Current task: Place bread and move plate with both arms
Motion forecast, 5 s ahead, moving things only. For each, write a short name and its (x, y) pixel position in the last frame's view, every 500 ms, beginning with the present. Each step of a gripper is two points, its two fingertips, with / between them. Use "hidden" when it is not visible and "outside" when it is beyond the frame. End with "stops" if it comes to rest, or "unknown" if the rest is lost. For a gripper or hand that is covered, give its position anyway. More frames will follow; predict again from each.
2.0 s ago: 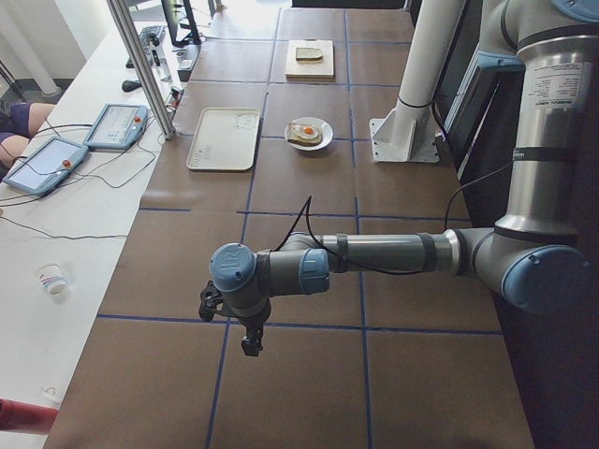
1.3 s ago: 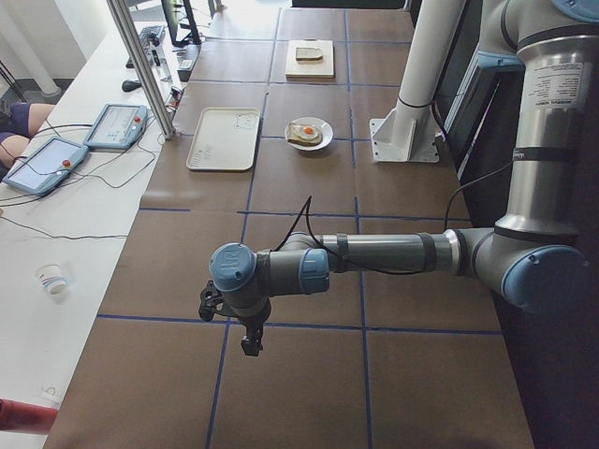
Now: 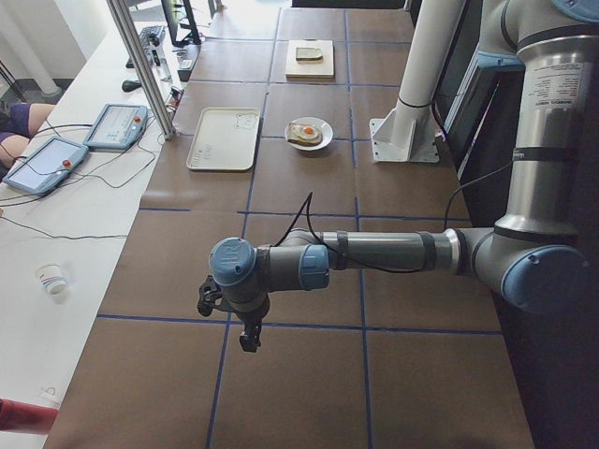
robot's right gripper: (299, 4)/outside (298, 7)/(298, 1) (299, 24)/(300, 19) (302, 39)/(304, 33) (305, 48)/(306, 43) (307, 52)/(307, 47) stops

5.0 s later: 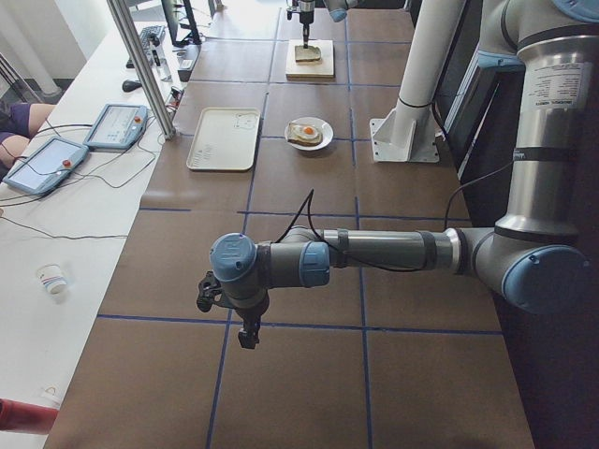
plain bread slice: (308, 53) (303, 48) (296, 50) (284, 66) (290, 97) (303, 121) (309, 129) stops
robot's left gripper: (256, 341)/(265, 307) (257, 341)/(265, 307) (257, 341)/(265, 307) (256, 341)/(265, 306) (257, 336)/(265, 301) (257, 334)/(265, 300) (257, 334)/(265, 299) (257, 334)/(265, 299) (256, 332)/(264, 298) (247, 307)/(257, 274) (252, 243)/(258, 213)
robot's right gripper: (307, 51)/(307, 51) (304, 45)/(304, 45) (294, 40)/(294, 40) (282, 56)/(282, 56) (291, 95)/(291, 95) (309, 118)/(309, 118) (313, 124)/(313, 123) (309, 122)/(309, 122) (307, 121)/(308, 119) (294, 109)/(298, 106) (280, 85)/(283, 78)

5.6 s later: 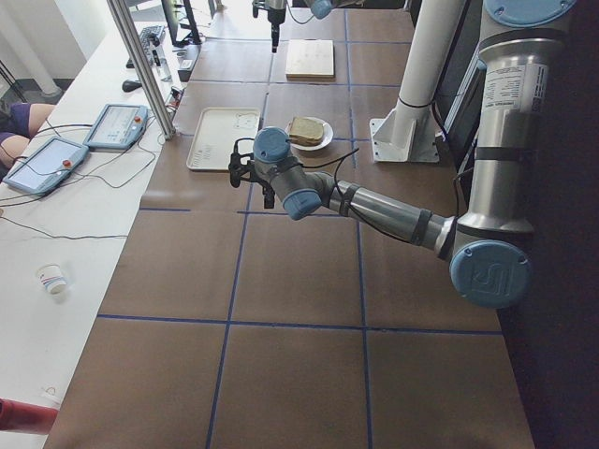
robot's left gripper: (268, 203)/(268, 176) (280, 187)/(276, 161) (300, 170)/(294, 147) (309, 160)/(305, 144) (314, 152)/(311, 140) (316, 155)/(313, 143) (315, 151)/(312, 141) (315, 150)/(312, 141) (317, 150)/(314, 141) (318, 146)/(317, 143) (317, 137)/(317, 136)
robot's right gripper: (276, 57)/(275, 46) (278, 42)/(275, 32) (279, 40)/(276, 30) (281, 36)/(279, 28) (289, 26)/(286, 17) (293, 24)/(291, 16) (292, 23)/(291, 15) stops

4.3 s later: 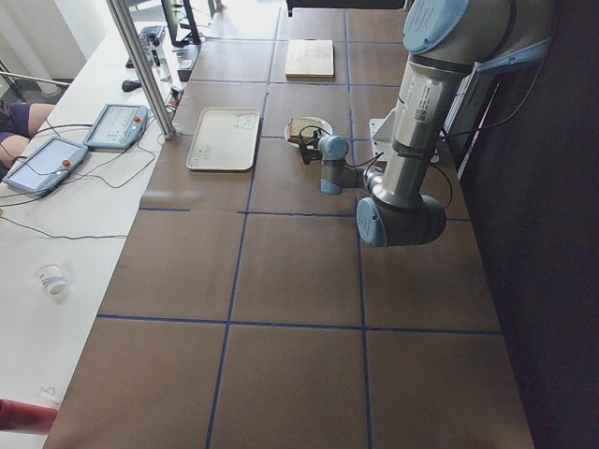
plain bread slice: (306, 129) (302, 123) (297, 117) (262, 114) (235, 120) (223, 124) (223, 128) stops
white round plate: (309, 134) (305, 128) (300, 121) (265, 118) (239, 124) (226, 129) (226, 132) stops
toast with fried egg: (305, 134) (301, 128) (296, 122) (262, 120) (235, 125) (223, 130) (222, 133) stops
robot's left gripper: (318, 148)/(316, 142) (318, 141)/(317, 140) (310, 132)/(309, 131) (278, 128)/(277, 127) (245, 133)/(244, 132) (240, 134)/(239, 133) (240, 139)/(236, 134) (237, 155)/(224, 138) (224, 175)/(215, 152) (211, 221)/(211, 193) (204, 275)/(212, 245)
robot's right gripper: (292, 21)/(291, 13) (292, 20)/(291, 12) (293, 18)/(293, 11) (294, 17)/(293, 9) (294, 16)/(293, 8) (294, 16)/(294, 8) (294, 16)/(293, 8) (294, 16)/(293, 8) (295, 13)/(295, 5) (300, 8)/(299, 2) (305, 10)/(305, 4)

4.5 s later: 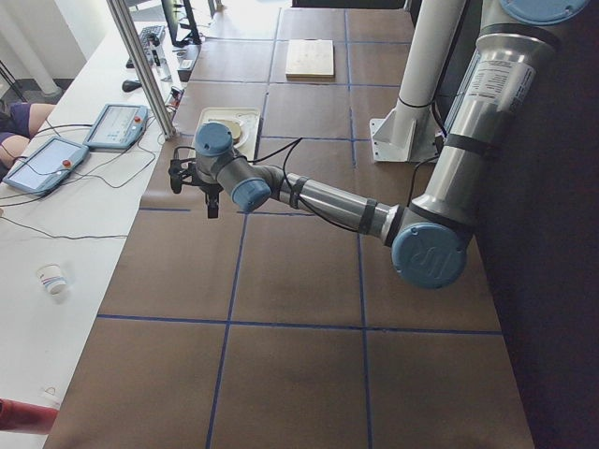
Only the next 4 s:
robot's left gripper: (212, 216)/(211, 189) (204, 272)/(212, 242) (224, 307)/(233, 273) (267, 337)/(272, 301) (276, 345)/(282, 309) stops

